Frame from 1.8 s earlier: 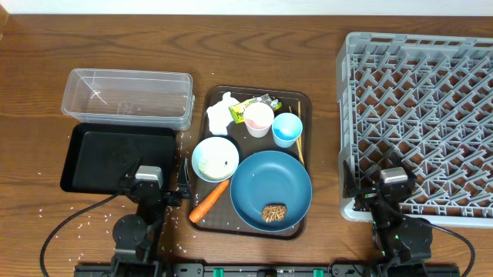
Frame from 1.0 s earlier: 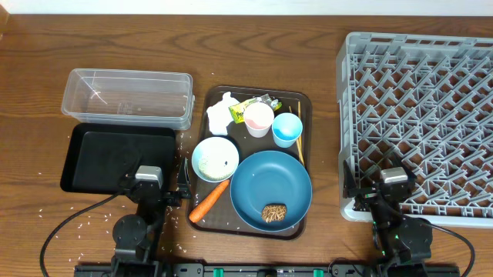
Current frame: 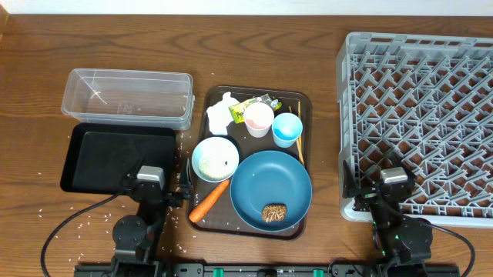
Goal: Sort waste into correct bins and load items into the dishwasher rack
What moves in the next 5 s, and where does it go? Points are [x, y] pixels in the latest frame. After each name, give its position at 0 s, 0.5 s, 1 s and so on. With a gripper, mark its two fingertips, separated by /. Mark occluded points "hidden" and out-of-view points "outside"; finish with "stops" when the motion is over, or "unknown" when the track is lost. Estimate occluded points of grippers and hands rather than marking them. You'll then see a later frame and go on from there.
pink cup: [258, 119] [258, 119] [258, 119] [258, 119] [258, 119] [255, 116] [250, 111] [255, 117] [266, 135] [264, 142] [300, 127]
robot's left gripper: [142, 159]/[183, 160] [144, 148]/[187, 157] [166, 111]/[207, 115] [204, 108]/[240, 108] [228, 110]/[252, 115] [240, 113]/[248, 114] [241, 113]/[242, 113] [240, 110]/[240, 110] [267, 132]/[267, 132] [269, 136]/[269, 136] [257, 118]/[269, 132]
robot's right gripper: [345, 161]/[388, 153] [349, 162]/[394, 147] [333, 132]/[371, 123] [338, 121]/[375, 128] [345, 132]/[381, 146] [345, 136]/[381, 150] [345, 137]/[382, 151] [316, 125]/[339, 116] [292, 168]/[292, 129] [273, 166]/[274, 135] [275, 158]/[280, 134]

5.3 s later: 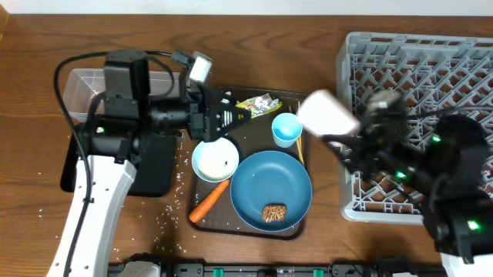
pink cup: [327, 116] [433, 135] [467, 167] [458, 177] [456, 178] [456, 178] [456, 178] [456, 178] [456, 178] hidden hidden
blue cup: [287, 129] [287, 129] [287, 129] [287, 129] [287, 129] [285, 127] [281, 121] [277, 120] [277, 129] [275, 134] [310, 118]
robot's left gripper: [235, 103]/[252, 115] [232, 102]/[249, 113] [232, 105]/[249, 115] [227, 108]/[248, 116] [231, 117]/[264, 129] [254, 112]/[278, 121] [268, 124]/[269, 125] [255, 100]/[256, 101] [276, 125]/[276, 125] [277, 126]/[277, 127] [271, 114]/[280, 124]
robot's right gripper: [328, 135]/[346, 122] [437, 142]/[458, 155] [466, 162]/[476, 183] [456, 132]/[468, 167] [399, 111]/[429, 131] [399, 122]/[432, 145] [398, 122]/[431, 145] [372, 120]/[398, 121] [310, 150]/[316, 114] [275, 156]/[278, 126] [288, 143]/[297, 121]

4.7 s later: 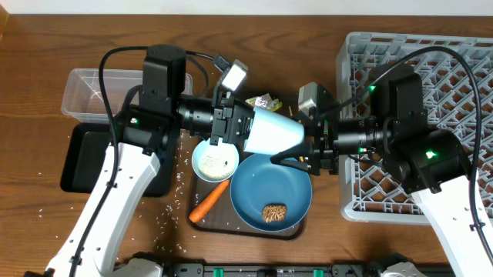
blue cup: [273, 132] [334, 109] [474, 110] [480, 132] [486, 155] [491, 173] [491, 174] hidden hidden hidden hidden
robot's left gripper: [276, 124]/[277, 127] [266, 108]/[278, 118] [264, 106]/[276, 116] [263, 109]/[276, 118] [263, 109]/[275, 118] [263, 109]/[275, 119] [244, 113]/[264, 119] [189, 127]/[219, 128] [229, 95]/[258, 108] [251, 102]/[273, 114] [264, 109]/[265, 109]
robot's right gripper: [273, 154]/[276, 130] [329, 127]/[347, 115] [456, 122]/[479, 138] outside outside outside [478, 90]/[491, 124] [377, 103]/[414, 113] [360, 106]/[397, 114] [360, 112]/[396, 121] [360, 113]/[396, 122]

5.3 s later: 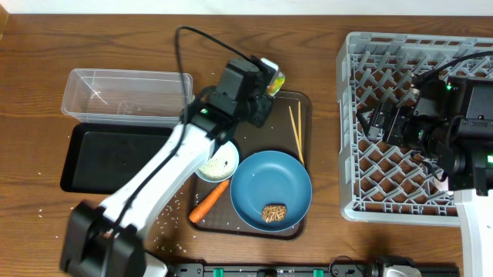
yellow-green foil wrapper: [267, 92] [265, 112] [265, 121] hidden [269, 125] [260, 127] [260, 129] [262, 138] hidden hidden [173, 104]
robot's left gripper: [260, 94]/[261, 94] [214, 103]/[215, 103] [244, 101]/[268, 117] [271, 124]/[275, 128] [268, 110]/[269, 110] [236, 103]/[237, 103] [249, 105]/[270, 120] [262, 123]/[275, 133] [268, 124]/[268, 125] [200, 122]/[201, 122] [174, 87]/[175, 87]

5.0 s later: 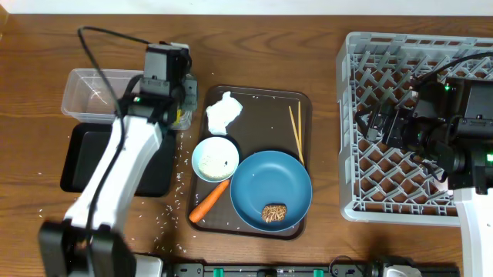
yellow-green foil wrapper: [173, 104] [160, 104] [157, 104] [157, 104] [157, 104] [157, 104] [157, 104] [157, 104] [157, 104] hidden hidden
crumpled white napkin: [223, 113] [223, 113] [223, 113] [223, 113] [223, 113] [225, 110] [227, 108] hidden hidden [169, 105] [169, 105]
robot's left gripper: [175, 85]/[176, 85] [177, 83]/[199, 90] [221, 96]/[239, 106] [224, 106]/[238, 114] [222, 103]/[237, 112] [227, 106]/[233, 110] [221, 104]/[222, 105] [171, 80]/[172, 80] [157, 77]/[165, 79] [151, 101]/[170, 103] [185, 163]/[203, 168]
robot's right gripper: [358, 116]/[396, 126] [358, 117]/[396, 127] [358, 113]/[396, 123] [358, 113]/[396, 122] [359, 111]/[397, 121] [357, 111]/[394, 121] [357, 112]/[394, 122] [357, 112]/[394, 122] [357, 112]/[394, 122] [357, 111]/[394, 122] [330, 120]/[367, 122]

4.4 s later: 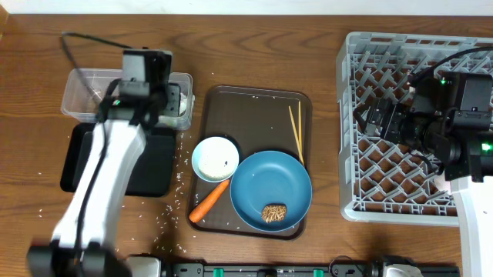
carrot: [209, 202] [209, 202] [209, 202] [210, 202] [214, 204] [218, 206] [219, 206] [216, 210] [201, 214] [166, 184] [136, 164]
robot's left gripper: [150, 95]/[168, 97] [180, 154]/[198, 158] [187, 191]/[205, 194] [189, 209]/[208, 210] [198, 209]/[218, 210] [206, 211]/[219, 211] [210, 215]/[222, 216] [203, 225]/[212, 225] [193, 232]/[202, 231] [163, 196]/[170, 192] [132, 181]/[141, 169]
robot's right gripper: [357, 112]/[394, 122] [336, 118]/[373, 121] [326, 122]/[363, 123] stops

